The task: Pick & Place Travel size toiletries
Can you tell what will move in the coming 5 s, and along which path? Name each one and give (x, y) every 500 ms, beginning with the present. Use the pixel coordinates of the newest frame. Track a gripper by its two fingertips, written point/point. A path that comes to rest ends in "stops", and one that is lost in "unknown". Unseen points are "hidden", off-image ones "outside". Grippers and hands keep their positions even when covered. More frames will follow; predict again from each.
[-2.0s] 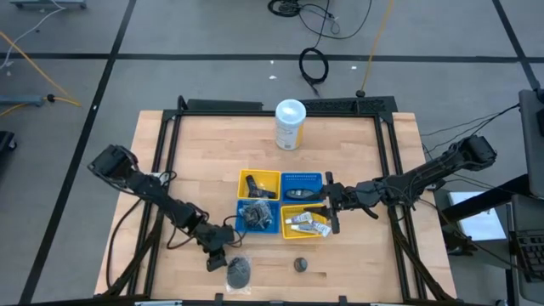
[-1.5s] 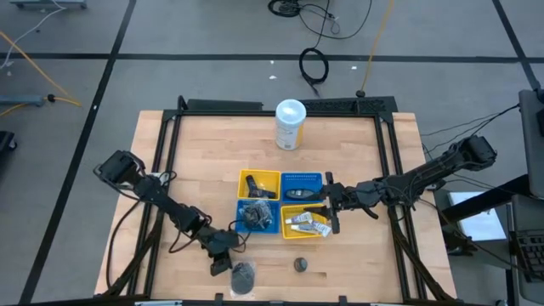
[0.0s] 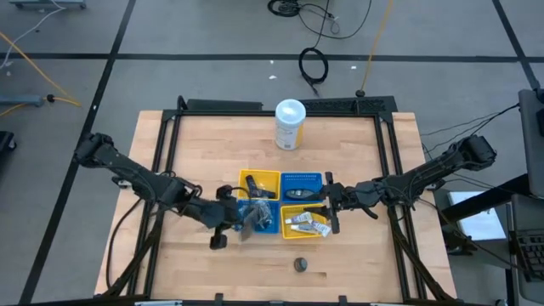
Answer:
robot's left gripper: (244, 223)/(244, 223) (242, 202)/(242, 202) (243, 206)/(243, 206) (245, 197)/(246, 204) (247, 184)/(250, 200) (251, 186)/(253, 204) (253, 195)/(254, 213) (256, 201)/(258, 219) (258, 208)/(259, 226) stops
robot's right gripper: (304, 208)/(303, 201) (304, 209)/(303, 201) (304, 209)/(304, 201) (306, 208)/(305, 201) (310, 220)/(307, 212) (300, 253)/(297, 244) (304, 265)/(299, 252) (299, 266)/(294, 251) (297, 273)/(292, 257) stops

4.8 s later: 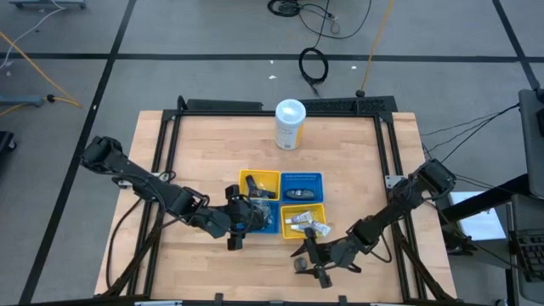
small dark gray deodorant: (300, 264) (300, 264) (300, 263) (299, 245) (297, 227) (295, 210) (294, 196) (293, 187) stops
robot's left gripper: (258, 208)/(259, 226) (258, 208)/(259, 226) (258, 208)/(259, 226) (258, 208)/(259, 226) (258, 208)/(259, 226) (258, 208)/(259, 226) (258, 208)/(259, 226) (258, 208)/(259, 226) (258, 207)/(259, 225) (253, 179)/(256, 197) (219, 169)/(220, 186)
robot's right gripper: (295, 274)/(291, 258) (294, 273)/(290, 258) (293, 271)/(290, 258) (292, 270)/(289, 259) (294, 252)/(292, 240) (285, 210)/(287, 198) (282, 188)/(285, 178) (284, 187)/(288, 176) (286, 182)/(290, 173) (293, 181)/(296, 172) (328, 173)/(330, 165)

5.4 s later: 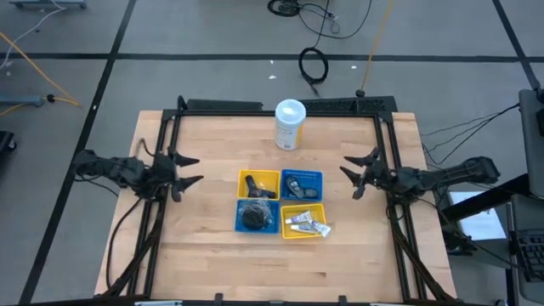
robot's right gripper: (338, 170)/(342, 161) (351, 164)/(354, 154) (344, 171)/(347, 162) stops

